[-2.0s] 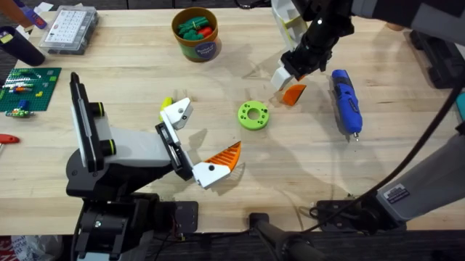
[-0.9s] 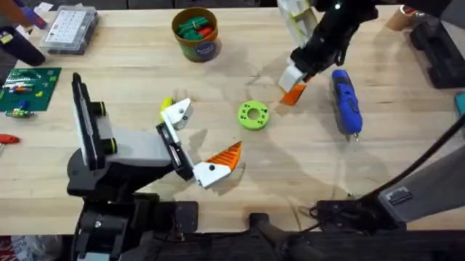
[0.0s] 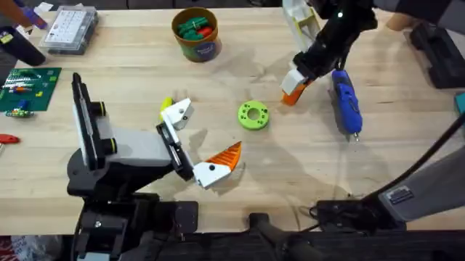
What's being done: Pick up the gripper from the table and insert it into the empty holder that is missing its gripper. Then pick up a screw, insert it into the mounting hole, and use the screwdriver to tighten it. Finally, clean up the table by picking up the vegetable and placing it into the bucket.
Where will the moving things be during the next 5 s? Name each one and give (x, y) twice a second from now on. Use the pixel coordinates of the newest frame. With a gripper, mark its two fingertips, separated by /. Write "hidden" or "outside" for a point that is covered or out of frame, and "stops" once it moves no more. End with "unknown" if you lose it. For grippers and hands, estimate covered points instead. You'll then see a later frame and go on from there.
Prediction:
orange ribbed gripper finger: (293, 95) (293, 95) (293, 95) (293, 95) (295, 93) (289, 72) (255, 74) (241, 77) (233, 80) (222, 99) (218, 122)
robot's right gripper: (288, 94)/(303, 85) (292, 101)/(306, 91) (290, 98)/(304, 88) (298, 93)/(298, 93) (301, 94)/(301, 94) (306, 64)/(306, 64) (268, 73)/(268, 73) (254, 76)/(254, 76) (251, 77)/(251, 77) (240, 97)/(240, 97) (236, 119)/(236, 119)

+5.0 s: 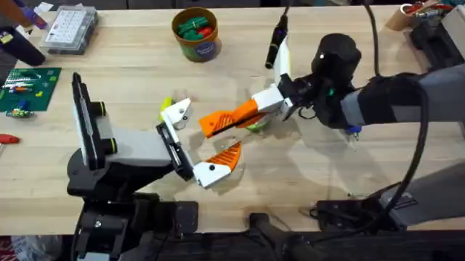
orange ribbed gripper finger: (218, 122) (215, 118) (211, 122) (209, 119) (208, 117) (207, 120) (205, 119) (203, 119) (202, 119) stops
robot's right gripper: (236, 119)/(236, 119) (233, 116)/(233, 116) (229, 118)/(229, 118) (227, 115)/(227, 115) (226, 114)/(226, 114) (224, 117)/(224, 117) (223, 114)/(223, 114) (220, 115)/(220, 115) (219, 114)/(219, 114) stops

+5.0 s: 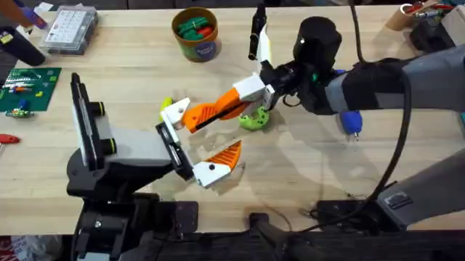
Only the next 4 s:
orange ribbed gripper finger: (200, 116) (198, 115) (194, 113) stops
robot's right gripper: (218, 110)/(218, 110) (214, 109)/(214, 109) (210, 109)/(210, 109) (205, 106)/(205, 106) (201, 105)/(201, 105) (199, 102)/(202, 108) (194, 92)/(204, 116) (197, 82)/(205, 106) (227, 87)/(243, 106)

